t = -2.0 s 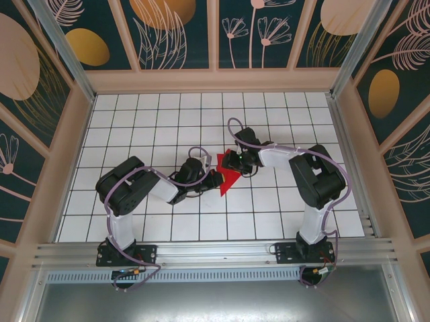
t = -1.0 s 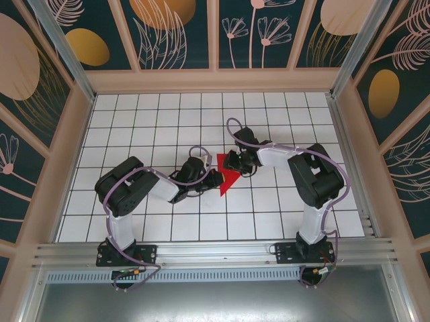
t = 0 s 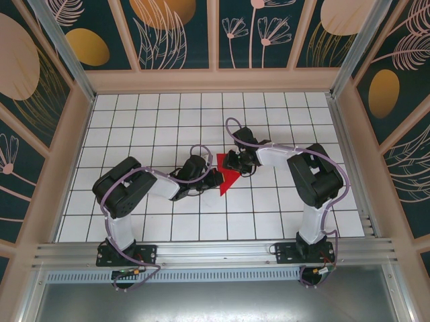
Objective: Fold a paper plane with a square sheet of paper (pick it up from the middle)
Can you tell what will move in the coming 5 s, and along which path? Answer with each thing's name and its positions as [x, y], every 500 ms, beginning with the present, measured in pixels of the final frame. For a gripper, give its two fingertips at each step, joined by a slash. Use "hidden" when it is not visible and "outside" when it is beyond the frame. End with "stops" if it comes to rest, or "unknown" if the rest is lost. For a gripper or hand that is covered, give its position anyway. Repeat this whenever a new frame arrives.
robot's right gripper: [227, 169]/[234, 171] [226, 169]/[234, 171] [227, 169]/[234, 171] [227, 169]/[234, 171] [225, 166]/[233, 168] [229, 165]/[231, 165] [226, 170]/[227, 170] stops

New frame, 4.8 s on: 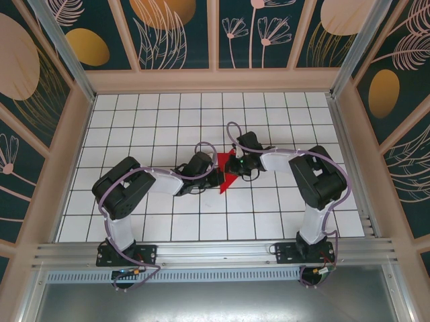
robot's left gripper: [222, 179]/[223, 179] [222, 179]/[222, 179] [222, 179]/[223, 179] [222, 179]/[223, 179] [222, 180]/[222, 180] [222, 179]/[223, 179] [221, 179]/[222, 179] [215, 165]/[218, 164] [222, 177]/[223, 176] [220, 180]/[222, 179] [218, 181]/[220, 181]
robot's right gripper: [226, 171]/[226, 171] [233, 160]/[233, 160] [227, 164]/[227, 164] [224, 165]/[224, 165] [239, 146]/[239, 146] [235, 154]/[236, 154] [226, 166]/[227, 166] stops

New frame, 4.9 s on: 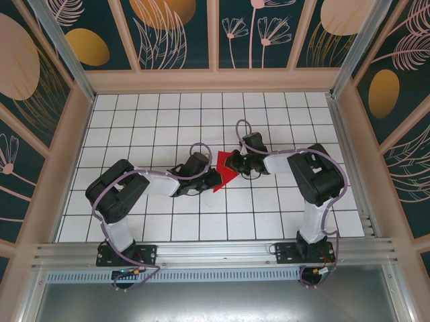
robot's left gripper: [219, 181]/[221, 180] [217, 182]/[219, 181] [220, 183]/[221, 182] [217, 186]/[218, 186] [217, 182]/[218, 182] [222, 179]/[223, 179] [218, 184]/[219, 184] [211, 192]/[211, 192] [218, 180]/[218, 179] [217, 184]/[217, 184] [217, 184]/[217, 184]

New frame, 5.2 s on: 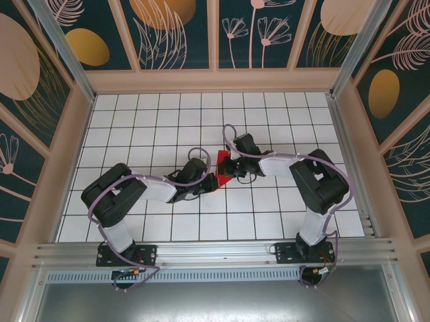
red folded paper: [226, 168] [225, 168] [225, 168] [233, 157] [239, 153] [232, 163] [225, 174] stops
robot's left gripper: [217, 184]/[217, 184] [217, 184]/[217, 184] [216, 186]/[216, 186] [216, 186]/[217, 186] [215, 185]/[216, 185] [222, 172]/[224, 171] [220, 180]/[221, 180] [220, 182]/[220, 182] [217, 177]/[226, 175] [195, 167]/[213, 159] [187, 165]/[205, 156]
robot's right gripper: [218, 172]/[218, 172] [218, 176]/[219, 176] [224, 166]/[224, 166] [238, 146]/[238, 146] [238, 148]/[239, 148] [228, 163]/[228, 164] [224, 171]/[224, 171] [235, 153]/[235, 153] [235, 149]/[242, 153] [227, 160]/[236, 166] [219, 166]/[226, 170]

